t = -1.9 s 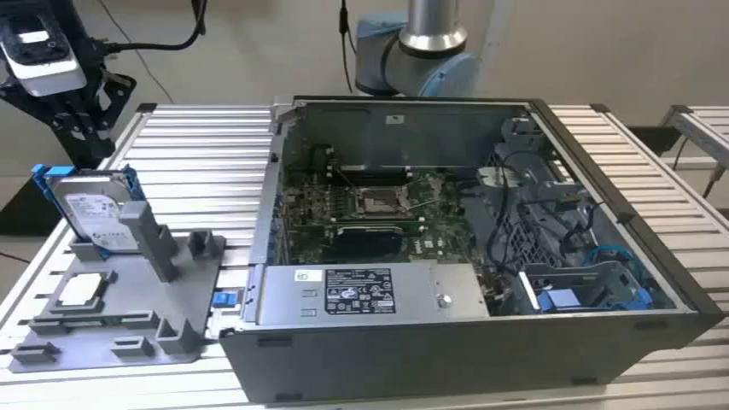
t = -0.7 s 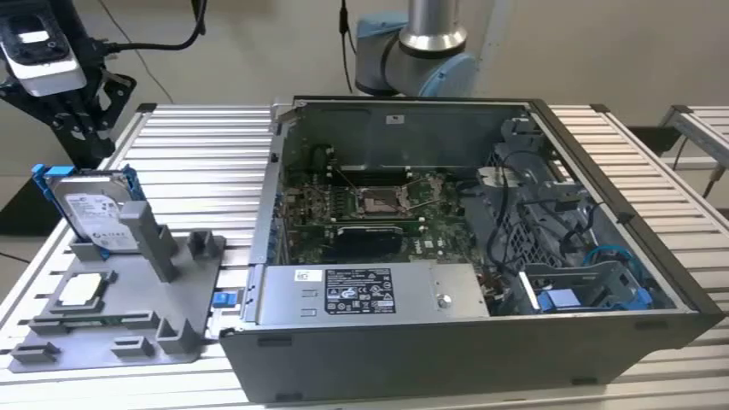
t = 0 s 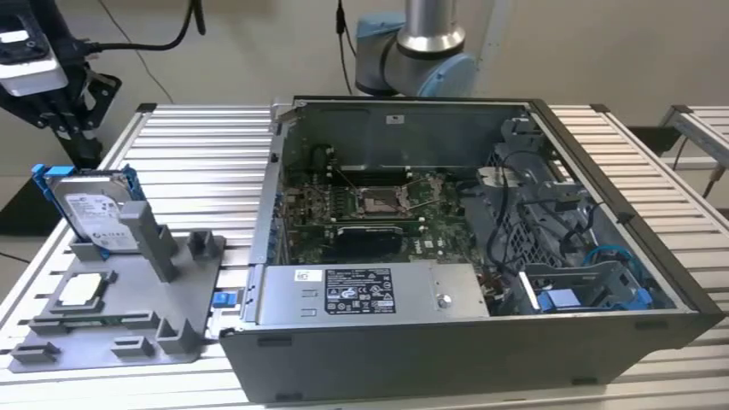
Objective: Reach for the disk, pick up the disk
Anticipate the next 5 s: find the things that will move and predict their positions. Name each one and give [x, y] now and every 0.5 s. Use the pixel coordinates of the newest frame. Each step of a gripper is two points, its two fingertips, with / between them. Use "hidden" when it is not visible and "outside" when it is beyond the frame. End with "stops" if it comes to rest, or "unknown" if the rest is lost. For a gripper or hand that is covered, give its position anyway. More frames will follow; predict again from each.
gripper: [97, 153]/[97, 153] [78, 153]/[78, 153] [61, 152]/[61, 152] [56, 153]/[56, 153] stops

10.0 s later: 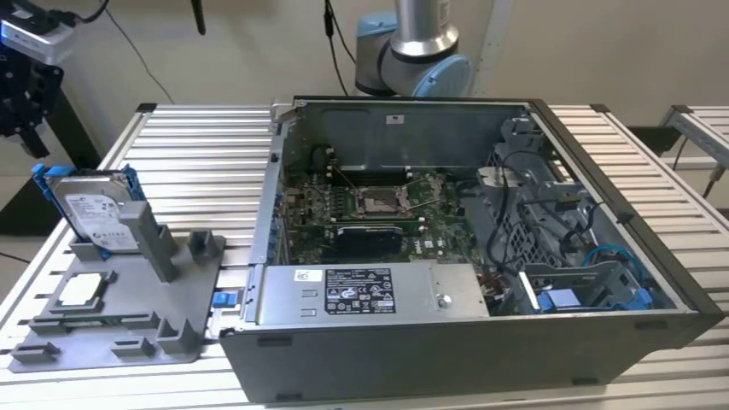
gripper: [43, 155]/[43, 155] [43, 155]/[43, 155] [42, 155]/[42, 155] [42, 155]/[42, 155] [42, 155]/[42, 155] [42, 155]/[42, 155] [45, 156]/[45, 156] [49, 159]/[49, 159] [53, 162]/[53, 162] [71, 134]/[21, 176] [76, 136]/[27, 178]

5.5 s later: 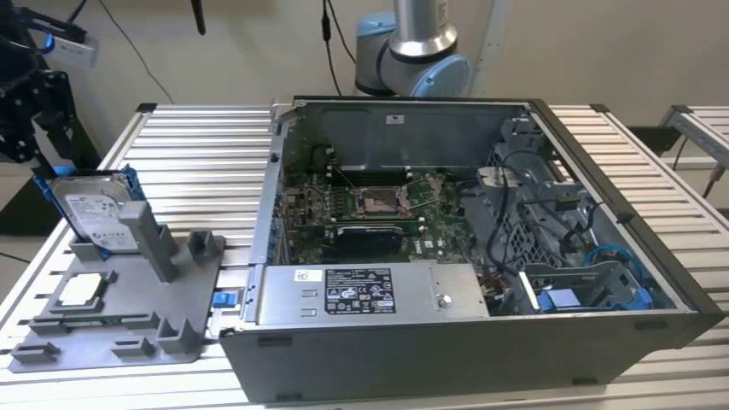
gripper: [80, 141]/[35, 183] [81, 146]/[42, 189] [83, 152]/[47, 195] [84, 158]/[52, 201] [86, 164]/[56, 207] [89, 169]/[60, 212] [92, 174]/[64, 218] [95, 179]/[68, 222] [97, 182]/[70, 225] [93, 194]/[78, 218] [89, 209]/[89, 209]

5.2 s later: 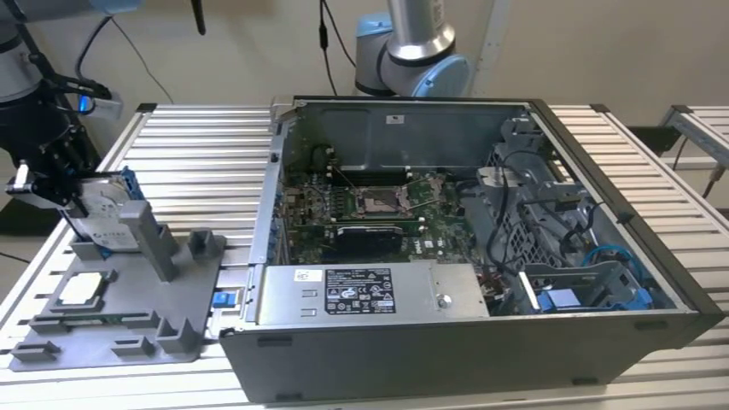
hard disk in blue caddy: [97, 211] [97, 211] [97, 211] [97, 211] [96, 208] [95, 206] [91, 199] [88, 191] [83, 181] [79, 170] [73, 158]
gripper: [89, 209]/[89, 209] [89, 210]/[89, 210] [89, 210]/[89, 210] [89, 210]/[89, 210] [89, 209]/[89, 209] [86, 205]/[86, 205] [81, 198]/[81, 198] [75, 190]/[75, 190] [68, 179]/[68, 179] [60, 168]/[60, 168] [51, 155]/[51, 155]

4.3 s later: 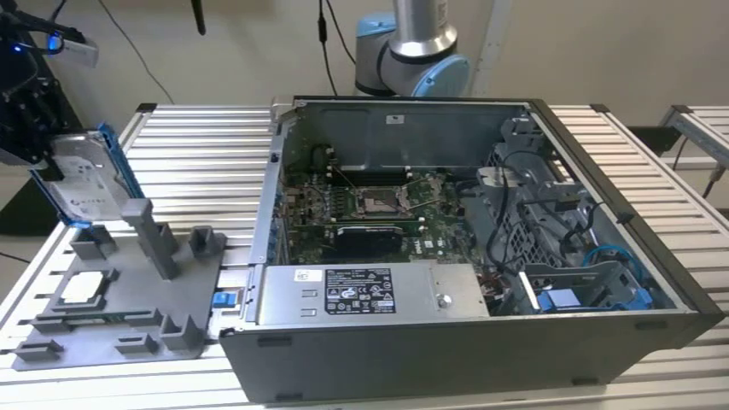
hard disk in blue caddy: [81, 175] [75, 163] [70, 151] [65, 139] [58, 125] [50, 108] [42, 92] [36, 80] [29, 64] [22, 50] [22, 49]
gripper: [63, 173]/[63, 173] [55, 160]/[55, 160] [46, 147]/[46, 147] [36, 133]/[36, 133] [25, 117]/[25, 117] [14, 101]/[14, 101] [3, 85]/[3, 85] outside outside outside outside

